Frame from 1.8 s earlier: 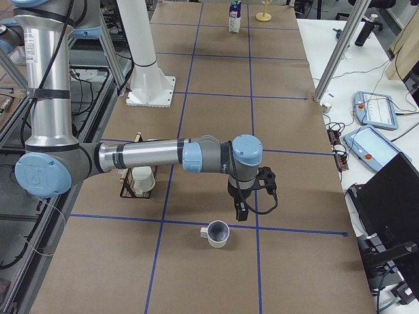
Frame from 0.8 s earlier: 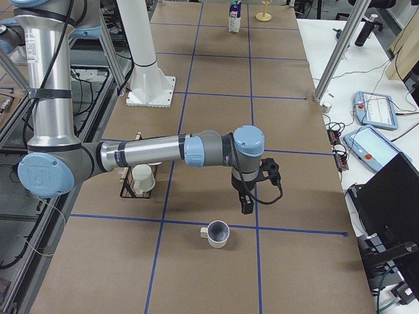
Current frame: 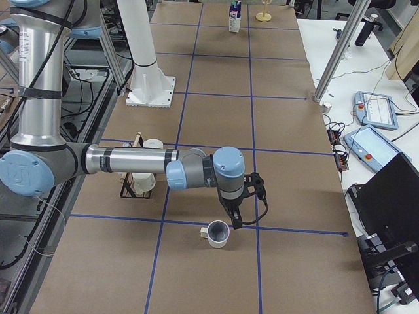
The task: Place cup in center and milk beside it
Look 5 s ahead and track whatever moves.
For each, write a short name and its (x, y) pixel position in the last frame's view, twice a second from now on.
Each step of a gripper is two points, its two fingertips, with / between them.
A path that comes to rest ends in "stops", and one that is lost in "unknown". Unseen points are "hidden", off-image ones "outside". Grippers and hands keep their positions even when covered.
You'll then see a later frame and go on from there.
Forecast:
white mug with gray interior: (217, 234) (217, 234) (217, 234) (219, 231) (231, 219) (242, 192) (253, 132) (245, 115) (235, 101) (225, 87) (226, 88)
robot's right gripper: (226, 207)/(233, 229) (215, 226)/(220, 249) (212, 233)/(216, 249) (213, 241)/(215, 246) (230, 229)/(230, 230) (257, 184)/(257, 185) (257, 133)/(257, 134) (243, 105)/(243, 105) (229, 87)/(229, 88) (223, 86)/(222, 87) (224, 89)/(224, 90)

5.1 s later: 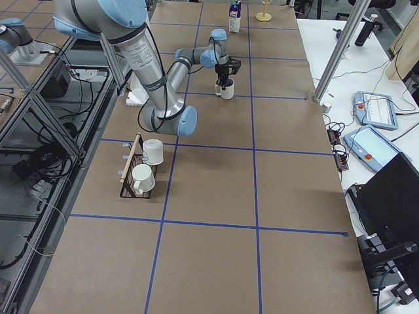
robot's left gripper: outside outside outside outside outside outside outside/(235, 2) (238, 4)/(235, 9) (237, 9)/(235, 12) (238, 10)/(236, 12) (240, 6)/(238, 8)
robot's right gripper: (224, 90)/(224, 91) (231, 83)/(228, 89) (251, 80)/(248, 92) (267, 112)/(269, 126) (252, 171)/(257, 191) (219, 213)/(224, 236) stops

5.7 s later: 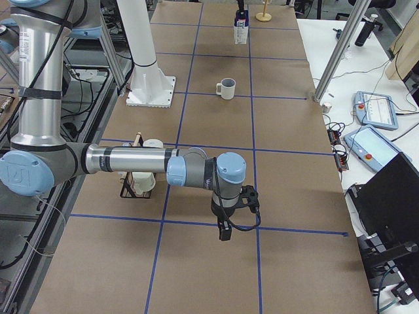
blue and white milk carton: (241, 27) (237, 48) (233, 64) (230, 71) (227, 73) stops
robot's left gripper: (242, 18)/(242, 19) (240, 41)/(240, 43) (236, 55)/(236, 58) (232, 61)/(232, 64) (231, 61)/(231, 66) (237, 47)/(236, 55) (246, 21)/(243, 29) (243, 4)/(239, 10) outside outside outside
robot's right gripper: (217, 215)/(222, 238) (217, 216)/(222, 239) (216, 217)/(221, 240) (216, 218)/(221, 241) (216, 218)/(220, 241) (216, 219)/(220, 242) (215, 219)/(220, 242) (215, 220)/(219, 243) (214, 221)/(218, 245) (217, 216)/(221, 240) (218, 213)/(223, 236)

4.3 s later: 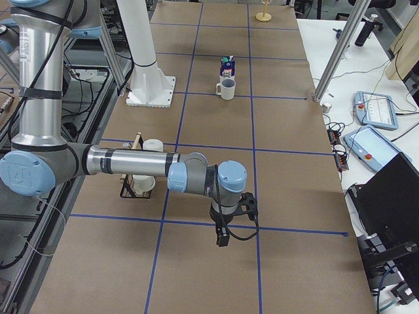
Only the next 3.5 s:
robot's right gripper: (215, 220)/(219, 243) (218, 213)/(222, 237) (219, 212)/(224, 235) (219, 213)/(223, 236) (215, 214)/(220, 237) stops

